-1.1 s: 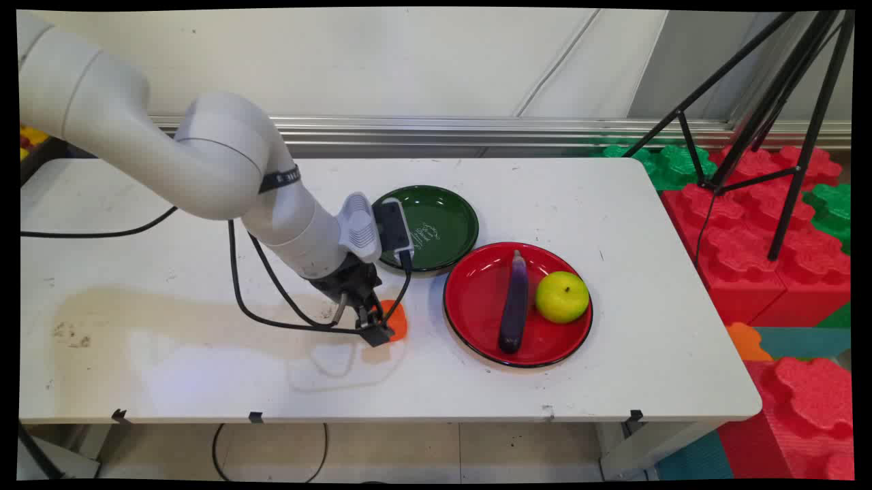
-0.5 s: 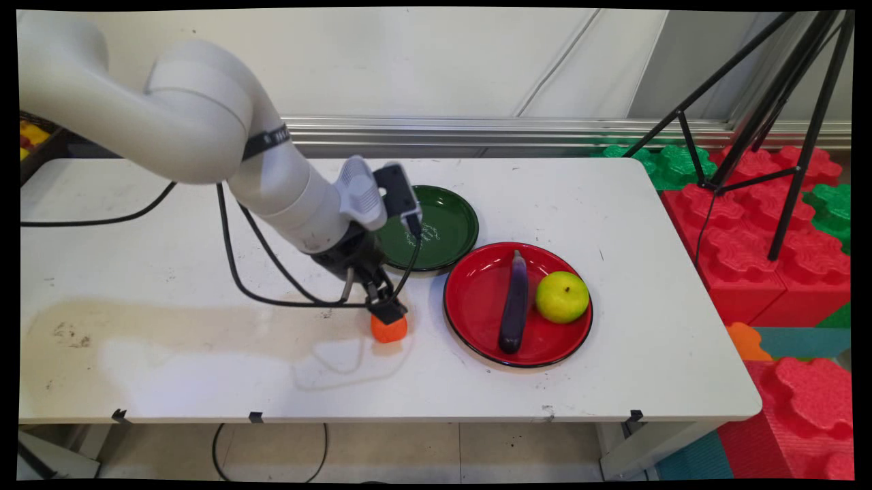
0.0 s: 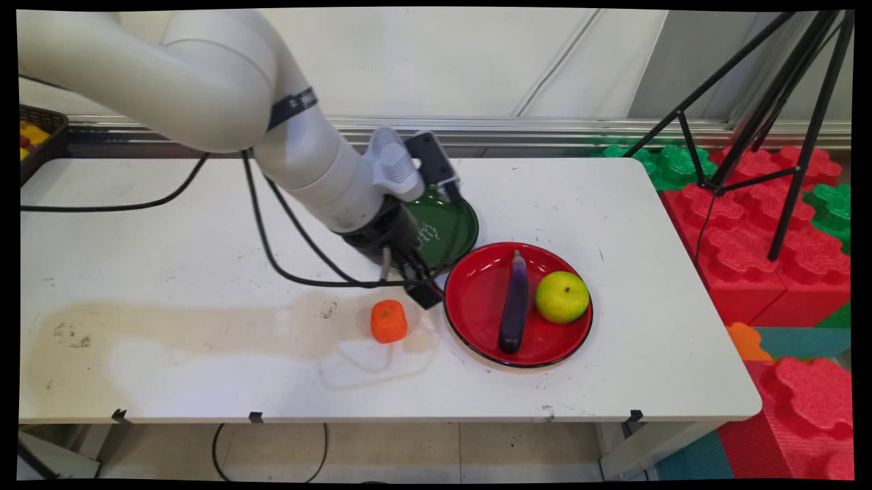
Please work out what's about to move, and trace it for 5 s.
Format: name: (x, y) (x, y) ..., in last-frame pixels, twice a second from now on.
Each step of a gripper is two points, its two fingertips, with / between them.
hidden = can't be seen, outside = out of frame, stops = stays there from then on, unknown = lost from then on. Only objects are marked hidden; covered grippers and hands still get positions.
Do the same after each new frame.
purple eggplant: (515, 304) (515, 304) (515, 304) (515, 304) (514, 304) (513, 304) (512, 305) (504, 289) (495, 253) (480, 204) (459, 187)
black robot gripper: (432, 305)/(417, 268) (477, 313)/(455, 277) (503, 326)/(479, 290) (522, 338)/(494, 302) (524, 337)/(498, 306) (522, 332)/(499, 307) (519, 327)/(500, 307) (512, 311)/(492, 292) (496, 276)/(478, 256) (468, 225)/(456, 207) (443, 204)/(435, 187)

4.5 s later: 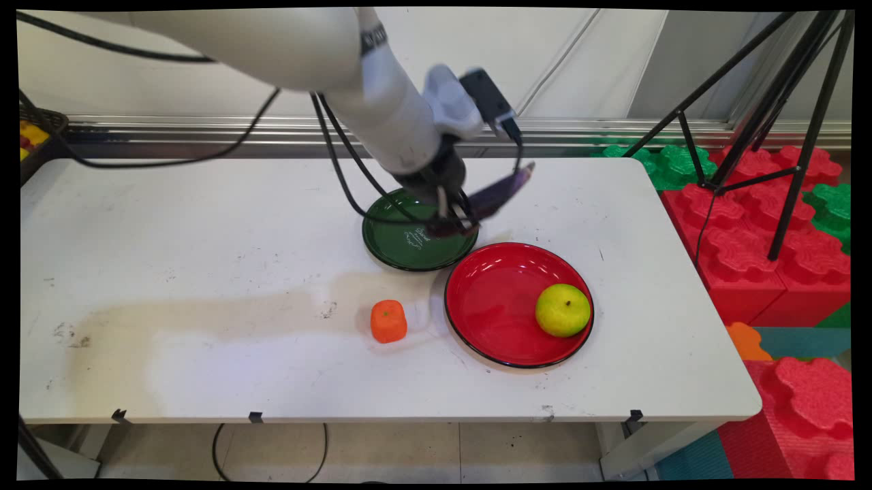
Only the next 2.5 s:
purple eggplant: (481, 206) (460, 188) (439, 171) (428, 179) (424, 195) (424, 208)
black robot gripper: (470, 226)/(458, 208) (445, 206)/(436, 188) (419, 185)/(414, 169) (407, 190)/(404, 175) (403, 203)/(401, 186) (405, 207)/(401, 185)

